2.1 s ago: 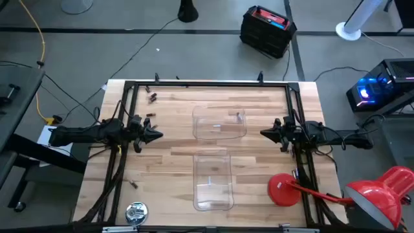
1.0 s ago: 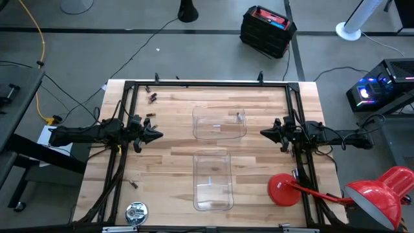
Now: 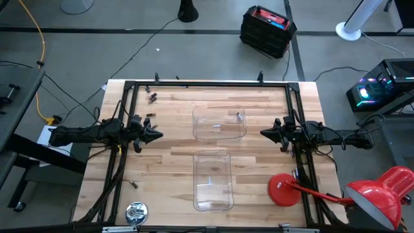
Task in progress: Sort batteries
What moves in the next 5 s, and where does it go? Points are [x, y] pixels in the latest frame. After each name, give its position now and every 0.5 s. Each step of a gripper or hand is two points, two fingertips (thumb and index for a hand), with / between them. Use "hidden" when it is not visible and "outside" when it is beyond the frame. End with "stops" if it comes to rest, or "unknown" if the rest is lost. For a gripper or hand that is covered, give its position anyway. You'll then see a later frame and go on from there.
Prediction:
robot's left gripper: [163, 135]/[163, 135] [163, 135]/[163, 135] [163, 135]/[163, 135] [163, 135]/[163, 135] [163, 135]/[163, 135] [163, 135]/[163, 135] [163, 135]/[163, 135] [150, 110]/[150, 110] [161, 106]/[163, 107] [147, 126]/[154, 130] [150, 125]/[156, 129]

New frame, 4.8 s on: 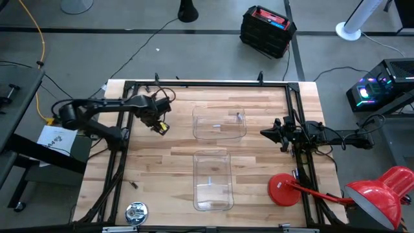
small dark battery: [154, 127] [154, 127] hidden [206, 128] [213, 129] [222, 129] [228, 130] [235, 131] [239, 131] stops
small dark battery: hidden hidden [151, 115] hidden [151, 115] hidden hidden hidden hidden hidden [200, 132]
robot's left gripper: [152, 125]/[158, 129] [152, 128]/[155, 131] [164, 118]/[164, 118] [198, 122]/[199, 123] [170, 106]/[175, 112] [148, 112]/[152, 118] [147, 116]/[149, 122] [153, 117]/[154, 118] [175, 113]/[175, 114] [192, 120]/[194, 127] [141, 141]/[145, 149]

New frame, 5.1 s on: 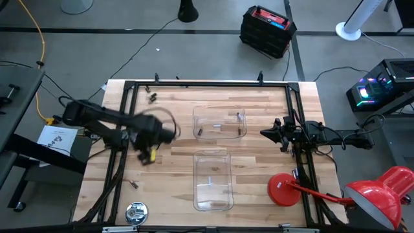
small dark battery: [134, 184] hidden hidden hidden hidden hidden [215, 125] stops
robot's left gripper: [134, 152]/[138, 160] [134, 183]/[131, 193] [133, 181]/[128, 189] [137, 180]/[133, 186] [158, 166]/[158, 168] [201, 121]/[201, 123] [183, 93]/[187, 101] [151, 95]/[156, 101] [151, 97]/[156, 103] [151, 95]/[156, 101] [151, 90]/[156, 96]

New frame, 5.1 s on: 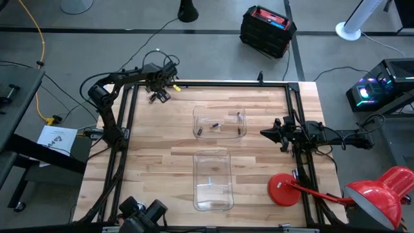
small dark battery: [153, 100] hidden hidden hidden hidden hidden hidden [209, 130] stops
chrome call bell: [136, 213] [136, 213] [138, 213] [143, 214] [144, 214] [146, 216] [146, 217] [146, 217] [146, 217] hidden [146, 217]
robot's left gripper: [152, 88]/[157, 94] [147, 103]/[154, 107] [148, 101]/[154, 105] [153, 102]/[158, 104] [157, 100]/[158, 100] [176, 96]/[177, 97] [200, 115]/[202, 119] [152, 87]/[160, 90] [152, 92]/[159, 95] [148, 94]/[155, 97] [146, 96]/[153, 99]

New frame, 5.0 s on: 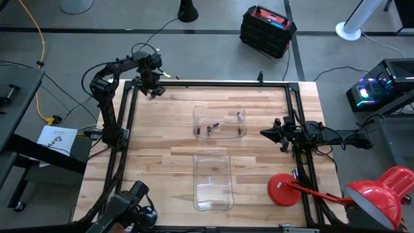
small dark battery: [153, 96] [155, 97] [157, 98] [159, 100] [161, 100] hidden hidden hidden hidden hidden hidden
robot's left gripper: [146, 96]/[153, 99] [150, 97]/[156, 100] [152, 96]/[157, 99] [154, 92]/[158, 94] [160, 95]/[165, 97] [159, 100]/[164, 102] [162, 98]/[167, 100] [164, 95]/[169, 98] [164, 107]/[170, 110] [160, 105]/[165, 107] [166, 98]/[166, 98]

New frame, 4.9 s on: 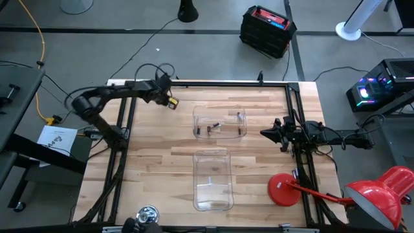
small dark battery: hidden [148, 89] hidden [148, 89] [148, 89] [148, 89] [148, 89] hidden hidden hidden [177, 89]
chrome call bell: [148, 217] [148, 217] [148, 217] [148, 217] [148, 217] [148, 217] [148, 217] [151, 222] [154, 226] hidden hidden
human hand: outside outside outside outside [137, 221]/[126, 222] [133, 216]/[122, 219] [136, 217]/[125, 219] [139, 221]/[130, 221] [143, 224]/[134, 224] [151, 219]/[141, 222] [154, 220]/[144, 223]
robot's left gripper: [165, 101]/[166, 101] [190, 109]/[191, 110] [184, 99]/[188, 105] [147, 91]/[154, 90] [149, 86]/[152, 85] [146, 84]/[146, 84] [144, 90]/[144, 90] [150, 87]/[150, 87] [158, 89]/[158, 89] stops

